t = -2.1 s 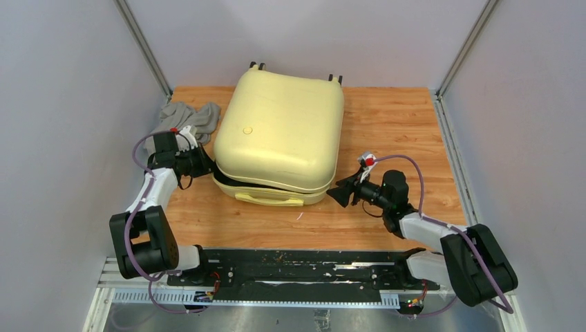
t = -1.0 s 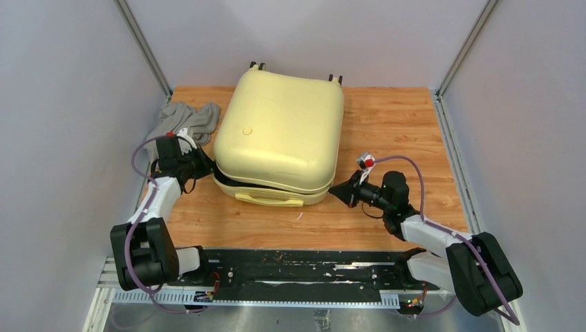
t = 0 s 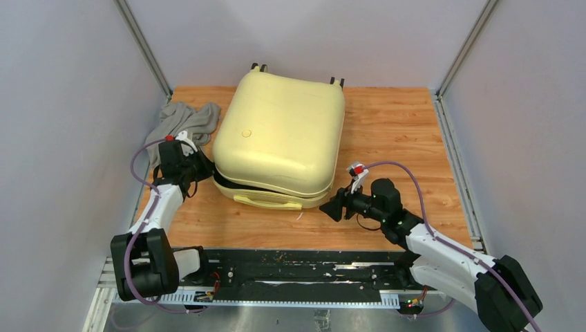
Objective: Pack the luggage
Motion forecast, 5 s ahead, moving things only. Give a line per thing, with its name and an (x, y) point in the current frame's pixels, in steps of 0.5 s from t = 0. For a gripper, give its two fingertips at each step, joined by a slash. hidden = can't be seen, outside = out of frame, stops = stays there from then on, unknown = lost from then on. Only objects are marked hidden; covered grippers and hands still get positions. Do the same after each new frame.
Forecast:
yellow hard-shell suitcase: (278, 138) (278, 138) (278, 138) (278, 138) (278, 138) (278, 138) (277, 138) (280, 138) (283, 138) (293, 133) (303, 128)
robot's left gripper: (217, 167)/(217, 167) (217, 167)/(217, 167) (216, 167)/(216, 167) (216, 167)/(216, 167) (215, 167)/(215, 167) (214, 167)/(215, 166) (214, 166)/(214, 166) (212, 165)/(212, 165) (219, 166)/(221, 165) (227, 161)/(235, 155) (236, 152)/(243, 146)
robot's right gripper: (320, 207)/(329, 199) (318, 205)/(329, 198) (322, 195)/(334, 187) (322, 198)/(333, 188) (328, 198)/(343, 187) (321, 197)/(329, 191) (324, 196)/(324, 195) (318, 203)/(318, 203) (323, 198)/(331, 193) (326, 196)/(336, 190) (338, 187)/(352, 182)

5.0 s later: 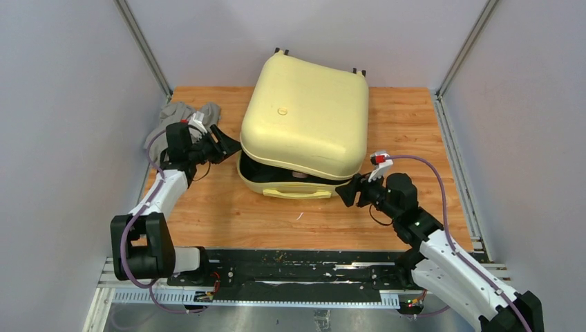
yellow hard-shell suitcase: (304, 127) (304, 127) (304, 128) (302, 130) (300, 131) (299, 131) (299, 131) (299, 131) (299, 131) (298, 131) (288, 131)
robot's left gripper: (237, 151)/(244, 144) (243, 149)/(249, 143) (248, 153)/(251, 148) (247, 156)/(251, 153) (247, 155)/(248, 154) (246, 155)/(247, 155) (246, 155)/(247, 155) (246, 155)/(246, 155) (245, 155)/(246, 155) (245, 156)/(245, 155) (230, 153)/(230, 153)
robot's right gripper: (337, 187)/(351, 183) (326, 181)/(341, 175) (351, 182)/(369, 182) (353, 181)/(365, 179) (348, 178)/(355, 176) (350, 178)/(354, 177) (346, 181)/(358, 179) (348, 180)/(355, 179) (356, 177)/(366, 176) (367, 156)/(374, 159) (340, 154)/(347, 156)

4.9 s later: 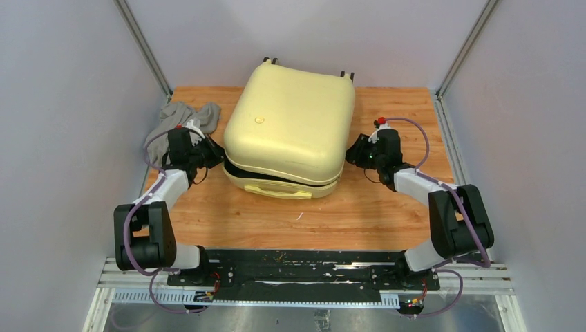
robot's right gripper: (342, 154)/(349, 156) (346, 169)/(358, 170) (330, 193)/(339, 188) (329, 187)/(336, 181) (330, 186)/(332, 185) (334, 185)/(335, 184) (330, 188)/(331, 188) (325, 198)/(326, 197) (317, 211)/(319, 209) (339, 196)/(355, 194) (347, 149)/(355, 152)

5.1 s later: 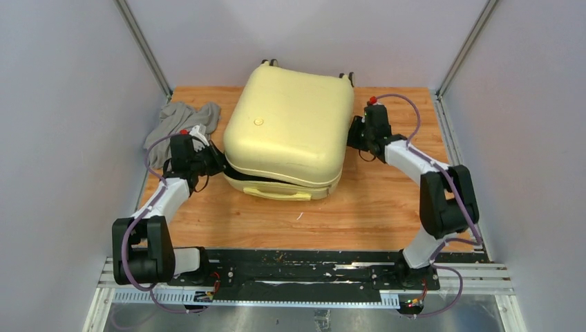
robot's left gripper: (234, 161)/(234, 161) (234, 170)/(235, 170) (211, 159)/(215, 160) (210, 167)/(214, 168) (217, 168)/(220, 168) (222, 169)/(225, 169) (227, 172)/(230, 172) (230, 173)/(232, 173) (250, 181)/(251, 181) (242, 173)/(243, 173) (237, 169)/(238, 170)
robot's right gripper: (342, 140)/(350, 142) (350, 149)/(370, 153) (350, 177)/(371, 178) (331, 183)/(344, 177) (332, 181)/(340, 178) (335, 179)/(339, 177) (340, 177)/(340, 177) (338, 179)/(338, 179) (314, 188)/(314, 188) (337, 166)/(362, 162) (353, 165)/(371, 162)

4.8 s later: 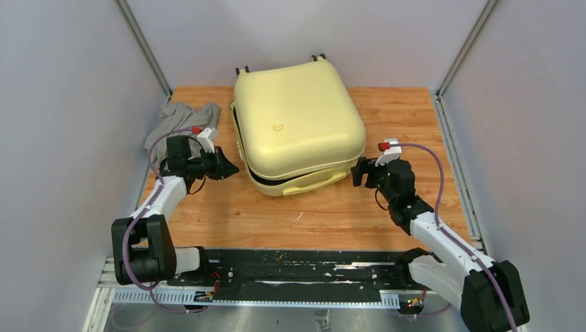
robot's left gripper: (236, 169)/(238, 169) (237, 170)/(238, 171) (237, 171)/(238, 171) (237, 172)/(238, 172) (242, 169)/(243, 169) (248, 170)/(249, 170) (252, 171)/(253, 171) (243, 163)/(244, 163) (239, 164)/(240, 164) (231, 161)/(231, 161) (231, 163)/(232, 163)
robot's right gripper: (353, 167)/(374, 165) (350, 167)/(364, 162) (348, 167)/(357, 162) (356, 164)/(356, 164) (356, 165)/(356, 165) (352, 166)/(352, 166) (342, 170)/(343, 169) (365, 158)/(381, 155) (351, 157)/(358, 154) (340, 166)/(343, 163) (342, 164)/(342, 164)

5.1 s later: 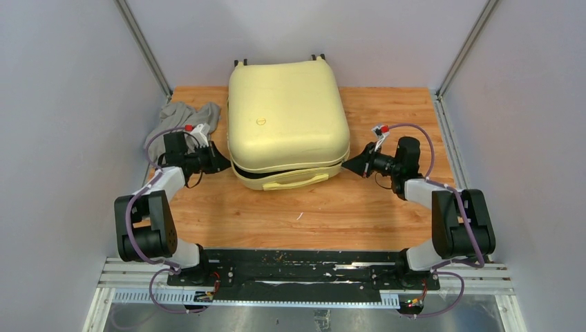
yellow hard-shell suitcase: (287, 125) (286, 124) (284, 123) (288, 123) (292, 123) (294, 123) (294, 123) (294, 123) (297, 123) (302, 124) (302, 124)
robot's left gripper: (231, 163)/(232, 163) (232, 164)/(233, 164) (233, 164)/(234, 164) (239, 171)/(239, 171) (239, 162)/(239, 162) (239, 159)/(239, 159) (239, 157)/(239, 157) (241, 158)/(241, 158) (245, 160)/(245, 160) (254, 163)/(254, 163) (248, 157)/(248, 157)
robot's right gripper: (342, 164)/(342, 164) (338, 165)/(338, 165) (334, 165)/(334, 165) (332, 169)/(333, 169) (338, 177)/(344, 174) (344, 170)/(358, 166) (340, 167)/(349, 164) (344, 165)/(344, 165) (335, 167)/(335, 167) (329, 172)/(332, 170) (359, 161)/(375, 158)

